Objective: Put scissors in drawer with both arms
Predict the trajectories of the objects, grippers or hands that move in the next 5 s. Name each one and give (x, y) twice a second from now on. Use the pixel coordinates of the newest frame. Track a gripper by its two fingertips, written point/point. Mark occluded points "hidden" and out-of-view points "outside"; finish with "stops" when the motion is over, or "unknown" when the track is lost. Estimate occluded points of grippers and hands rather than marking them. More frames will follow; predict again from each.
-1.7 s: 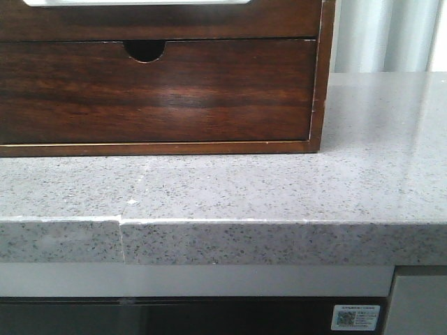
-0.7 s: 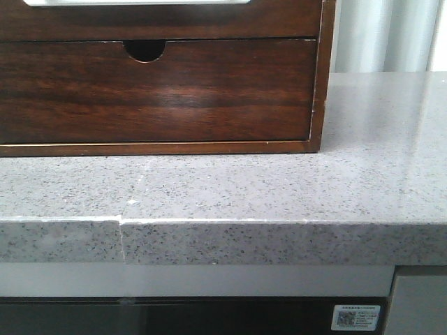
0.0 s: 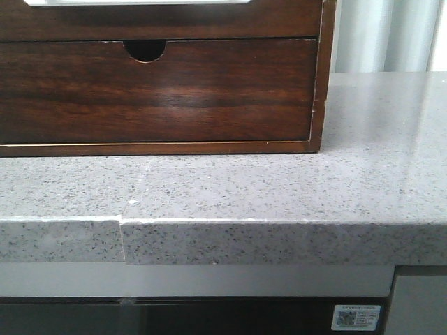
dark wooden drawer with white handle: (159, 20) (159, 20) (159, 20) (159, 20) (159, 20) (159, 20) (159, 20) (159, 20) (159, 20) (161, 20) (173, 24)
left gripper: outside outside outside outside outside outside outside (57, 42)/(52, 32) (80, 21)/(74, 11) (74, 8)/(68, 1) (24, 10)/(21, 2)

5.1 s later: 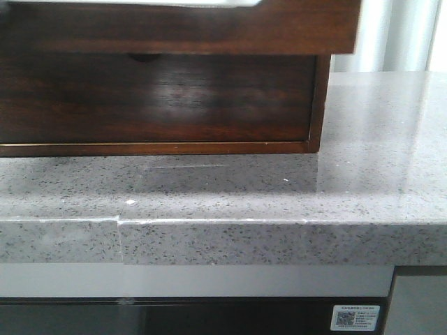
dark wooden drawer with white handle: (178, 27) (187, 31) (191, 37) stops

